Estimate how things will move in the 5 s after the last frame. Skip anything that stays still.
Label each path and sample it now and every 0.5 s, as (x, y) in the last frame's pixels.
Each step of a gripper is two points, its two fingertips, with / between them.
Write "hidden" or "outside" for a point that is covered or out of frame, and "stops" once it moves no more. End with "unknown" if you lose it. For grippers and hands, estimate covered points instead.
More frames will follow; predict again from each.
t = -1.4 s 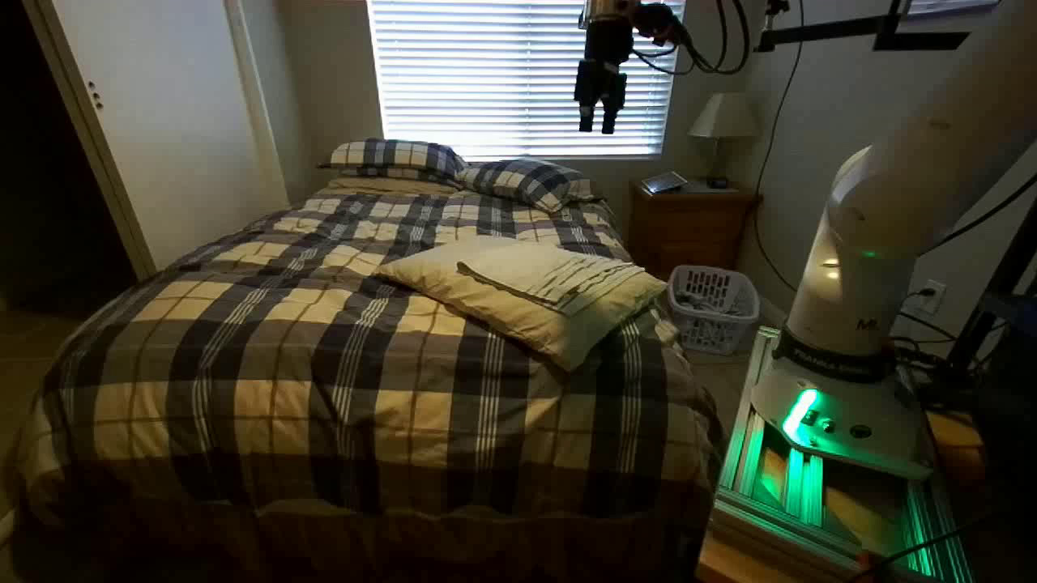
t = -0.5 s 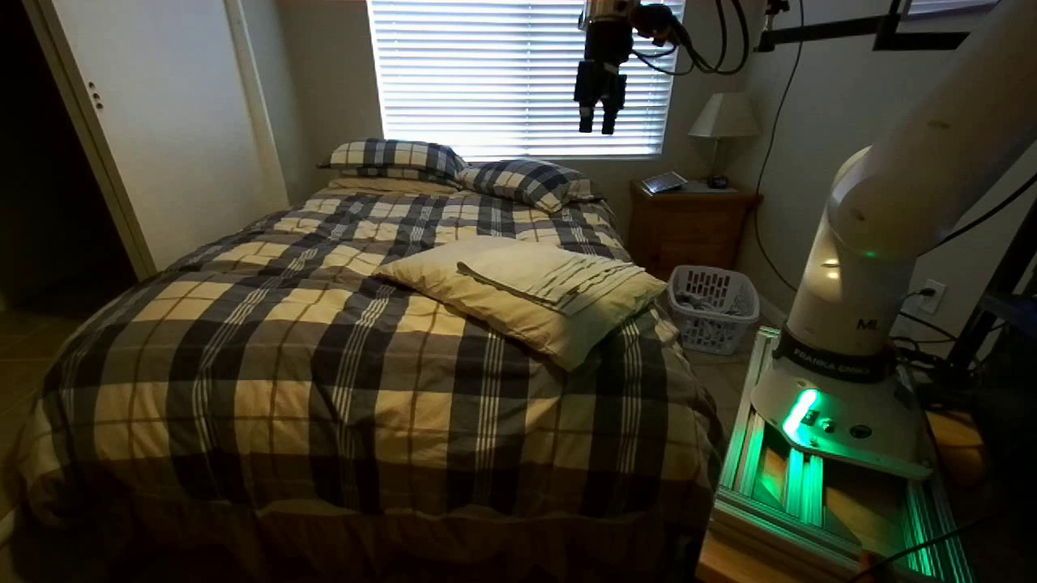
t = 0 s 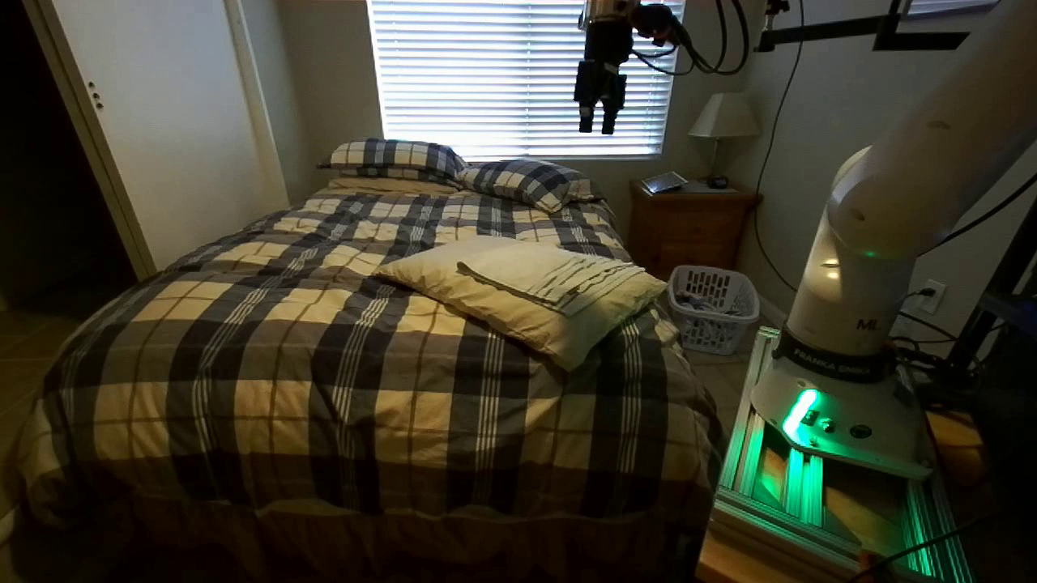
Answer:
gripper: (608, 134)/(587, 133) (608, 144)/(586, 148) (607, 149)/(585, 155) (582, 154)/(567, 171) (582, 209)/(560, 220) (584, 218)/(562, 228) (569, 250)/(549, 264) (569, 277)/(552, 293) (563, 287)/(555, 297) (560, 287)/(554, 296) (561, 288)/(549, 306)

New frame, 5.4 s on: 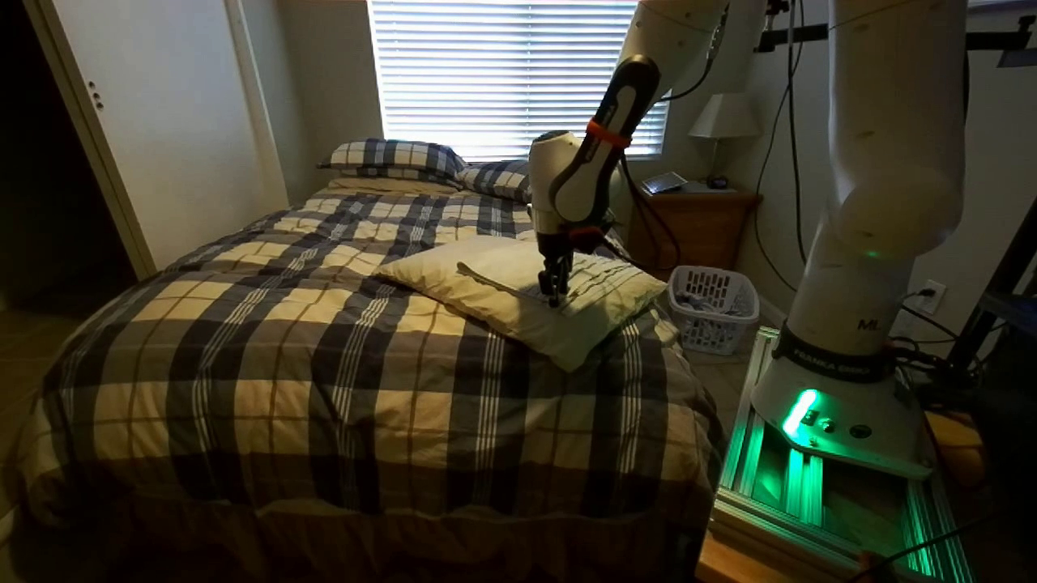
gripper: (563, 292)/(554, 304) (560, 293)/(559, 296) (552, 246)/(551, 249) (545, 233)/(544, 235) (551, 243)/(550, 245) stops

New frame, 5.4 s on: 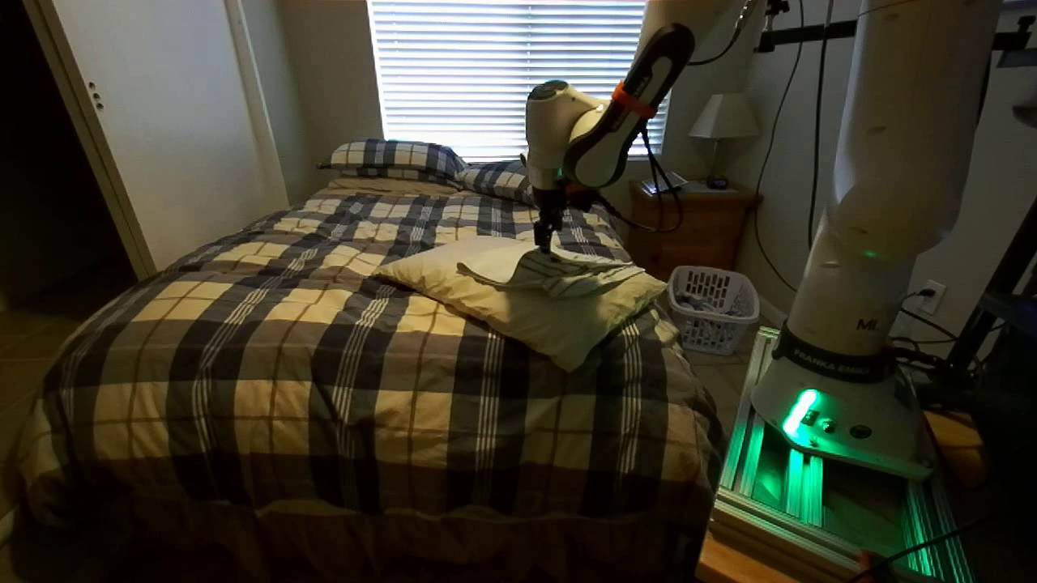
white striped towel: (548, 270) (548, 270) (548, 268) (545, 260) (535, 248) (532, 249) (531, 249) (529, 249) (526, 249) stops
gripper: (556, 229)/(546, 251) (550, 242)/(545, 252) (542, 242)/(542, 243) (520, 204)/(519, 205) (502, 166)/(501, 167) (493, 168)/(492, 169) (493, 169)/(492, 170) (486, 160)/(486, 161) (474, 156)/(474, 157) (464, 160)/(464, 161) (450, 149)/(450, 150)

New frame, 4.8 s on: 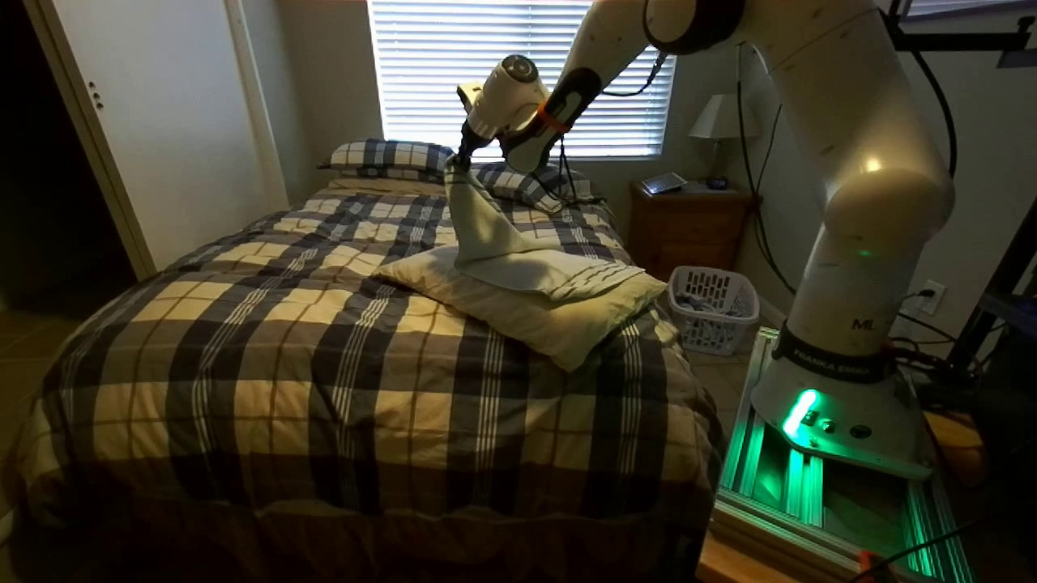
gripper: (456, 160)/(456, 161) (443, 140)/(442, 141) (443, 145)/(443, 147) (438, 134)/(433, 149) (437, 121)/(426, 149) (445, 145)/(428, 167) (459, 152)/(438, 168) (476, 167)/(453, 179) (512, 185)/(488, 197) (524, 197)/(500, 210) (535, 213)/(511, 227)

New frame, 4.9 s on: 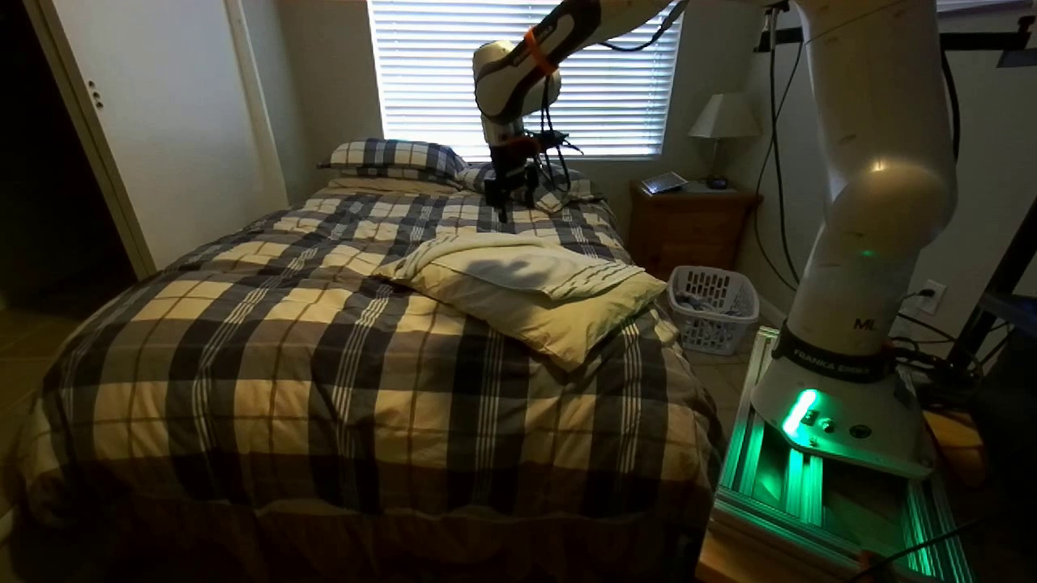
gripper: (530, 207)/(506, 220) (542, 229)/(518, 246) (542, 242)/(522, 263) (535, 250)/(515, 270) (541, 267)/(521, 292) (557, 247)/(543, 278) (544, 244)/(530, 275) (529, 252)/(513, 280) (529, 253)/(513, 281) (529, 253)/(513, 281) (522, 272)/(506, 302)

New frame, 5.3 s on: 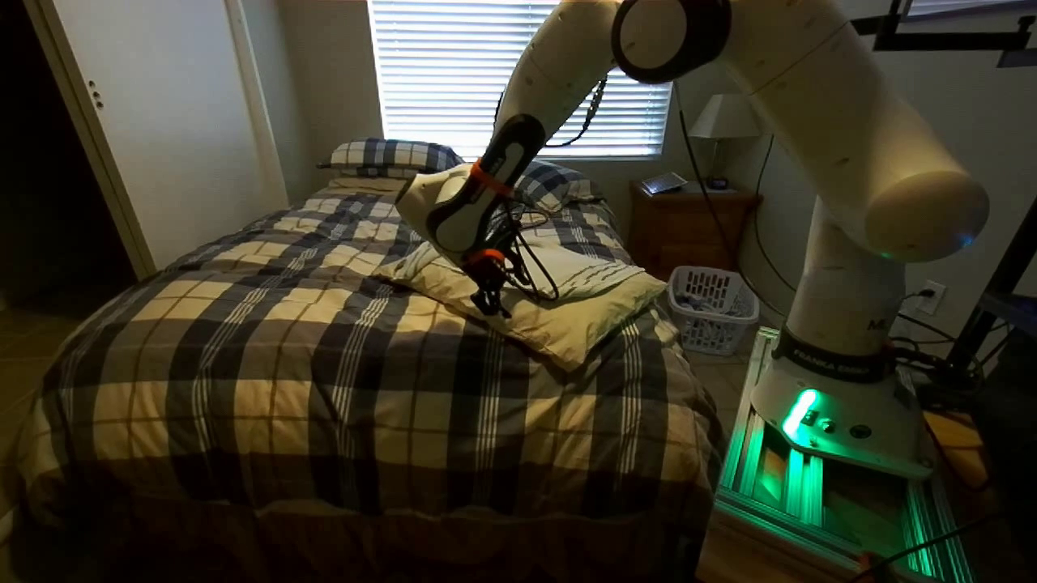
gripper: (526, 283)/(510, 314) (537, 272)/(520, 303) (546, 271)/(531, 301) (546, 287)/(540, 300) (556, 290)/(556, 292) (565, 290)/(565, 292) (579, 295)/(579, 297) (594, 299)/(594, 301) (602, 299)/(602, 301) (605, 306)/(604, 308) (611, 291)/(604, 308)

